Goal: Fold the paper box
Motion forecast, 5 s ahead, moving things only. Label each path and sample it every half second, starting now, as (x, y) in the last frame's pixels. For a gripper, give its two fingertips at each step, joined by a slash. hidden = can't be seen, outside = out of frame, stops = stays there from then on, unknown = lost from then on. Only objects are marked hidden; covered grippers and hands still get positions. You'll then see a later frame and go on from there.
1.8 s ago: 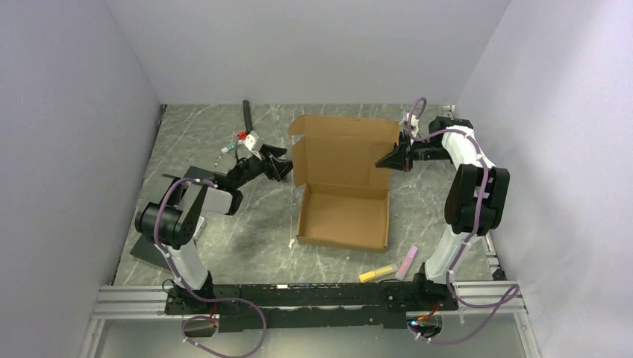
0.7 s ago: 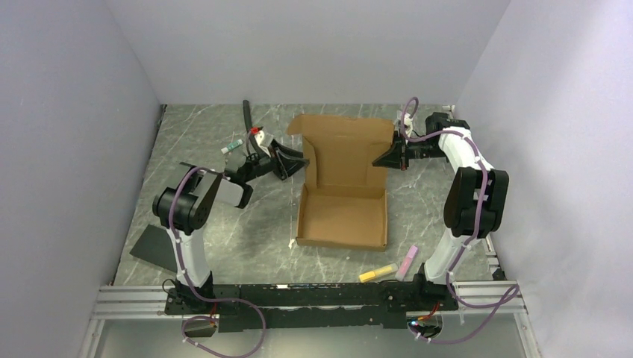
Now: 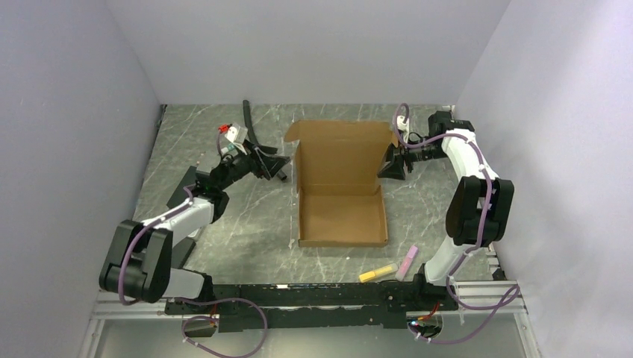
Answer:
green and white glue stick: (231, 146) (231, 146) (231, 146) hidden hidden (231, 146) (233, 147) (235, 154) (270, 177) (317, 220) (327, 215)
robot's left gripper: (277, 150)/(289, 158) (276, 158)/(288, 165) (263, 159)/(278, 164) (238, 166)/(260, 162) (229, 154)/(248, 154) (227, 144)/(240, 149) (230, 149)/(237, 151) (235, 160)/(235, 160) (268, 179)/(269, 179) (317, 226)/(318, 227) (321, 209)/(330, 211)
robot's right gripper: (378, 175)/(379, 161) (381, 165)/(386, 147) (382, 140)/(385, 135) (387, 143)/(388, 141) (386, 143)/(387, 141) (386, 144)/(387, 141) (385, 144)/(387, 142) (385, 144)/(387, 142) stops

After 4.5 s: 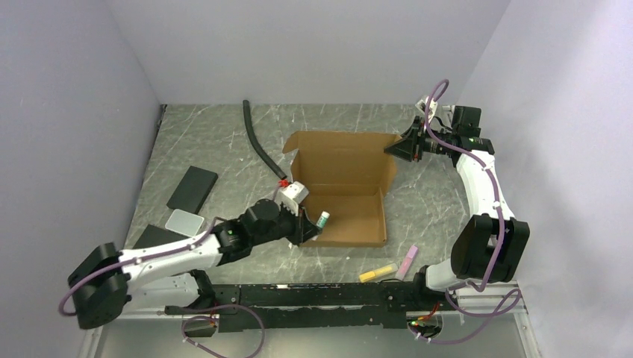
brown cardboard box: (341, 187) (341, 187) (341, 187) (341, 187) (341, 186) (336, 180) (330, 177) stops
green and white glue stick: (320, 223) (327, 214) (319, 218) (311, 220) (306, 219) (304, 212) (299, 210) stops
pink highlighter: (407, 262) (407, 262) (407, 262) (407, 262) (407, 262) (407, 262) (407, 262) (406, 263) hidden hidden (365, 208)
robot's left gripper: (319, 227)/(320, 227) (319, 210)/(329, 212) (302, 201)/(325, 212) (260, 164)/(285, 171) (288, 169)/(295, 171) (290, 165)/(290, 165) (279, 165)/(279, 165) stops
robot's right gripper: (385, 149)/(386, 146) (385, 149)/(386, 146) (384, 151)/(386, 147) (384, 154)/(386, 149) (381, 156)/(384, 150) (393, 163)/(404, 149) (409, 232)/(409, 206) (418, 266)/(405, 248) (411, 254)/(408, 251) (413, 239)/(411, 236) (392, 222)/(391, 217)

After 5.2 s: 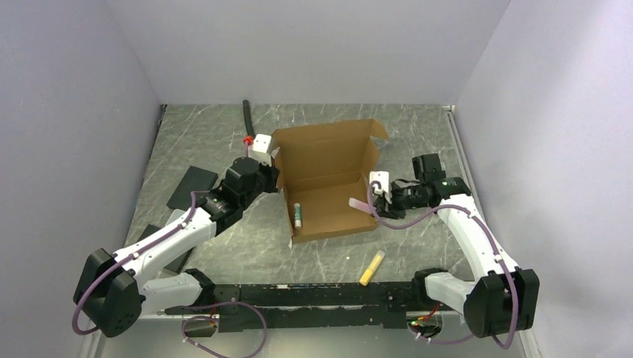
pink highlighter: (365, 208) (352, 216) (349, 223) stops
yellow highlighter: (372, 268) (372, 268) (372, 268) (372, 268) (372, 268) (372, 268) (372, 268) (372, 268) (369, 264) (359, 250) (353, 222)
robot's right gripper: (373, 212)/(373, 208) (359, 208)/(362, 199) (359, 221)/(363, 197) (367, 247)/(361, 218) (371, 251)/(365, 221) (373, 257)/(366, 227) (376, 264)/(367, 237) (379, 271)/(370, 257) (376, 263)/(373, 259) (366, 249)/(364, 245) (360, 223)/(360, 218)

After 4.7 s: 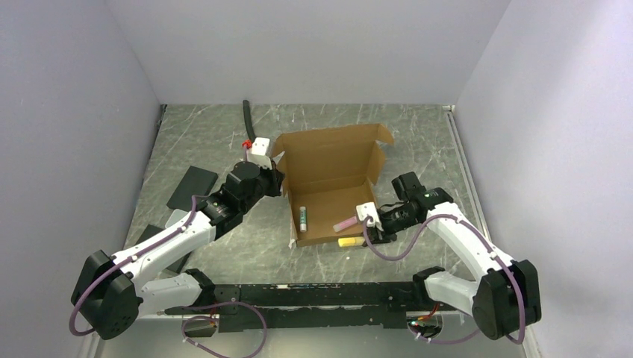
yellow highlighter: (356, 241) (349, 204) (340, 193) (340, 191) (341, 192) (343, 190) (344, 189) (344, 189) (340, 188) stops
robot's left gripper: (284, 174)/(284, 174) (285, 175)/(285, 175) (287, 174)/(287, 174) (288, 175)/(288, 175) (290, 175)/(290, 175) (290, 177)/(296, 178) (266, 182)/(279, 184) (279, 180)/(289, 183) (294, 169)/(304, 176) (291, 169)/(298, 177) (291, 169)/(297, 176)
robot's right gripper: (363, 242)/(362, 237) (357, 207)/(357, 202) (358, 212)/(366, 186) (378, 198)/(392, 176) (384, 169)/(394, 162) (388, 158)/(389, 158) (393, 157)/(393, 157) (392, 158)/(392, 158) (389, 160)/(389, 160) (385, 165)/(385, 165) (380, 172)/(381, 171)

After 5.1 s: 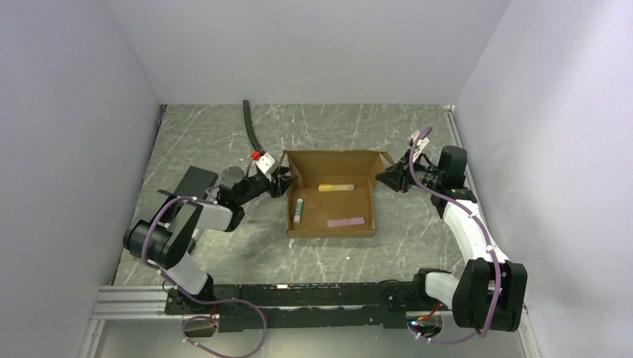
robot's left gripper: (291, 170)/(297, 178) (291, 173)/(297, 181) (290, 172)/(297, 180) (291, 175)/(298, 184) (289, 180)/(295, 188) (289, 180)/(295, 189) (288, 181)/(295, 189) (288, 181)/(295, 189) (288, 180)/(294, 188) (288, 180)/(294, 188) (282, 188)/(290, 198)
robot's right gripper: (376, 176)/(379, 173) (374, 181)/(375, 180) (369, 178)/(370, 176) (369, 190)/(371, 188) (380, 204)/(382, 199) (382, 192)/(393, 174) (372, 164)/(373, 163) (374, 163)/(374, 163) (371, 163)/(371, 163) (373, 169)/(373, 169) (373, 181)/(373, 181)

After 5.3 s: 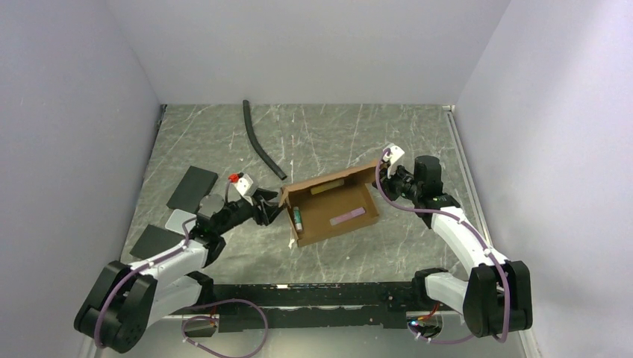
robot's left gripper: (277, 194)/(287, 204) (255, 197)/(277, 200) (273, 163)/(293, 169) (293, 179)/(307, 188) (299, 200)/(311, 209) (299, 206)/(310, 212) (274, 198)/(296, 203) (273, 226)/(290, 219) (278, 228)/(294, 219) (284, 229)/(298, 219) (298, 226)/(304, 218)
robot's right gripper: (373, 184)/(373, 183) (374, 184)/(374, 184) (375, 191)/(376, 190) (387, 215)/(398, 201) (399, 221)/(413, 197) (366, 215)/(367, 214) (362, 216)/(368, 201) (366, 201)/(380, 199) (368, 201)/(371, 201) stops

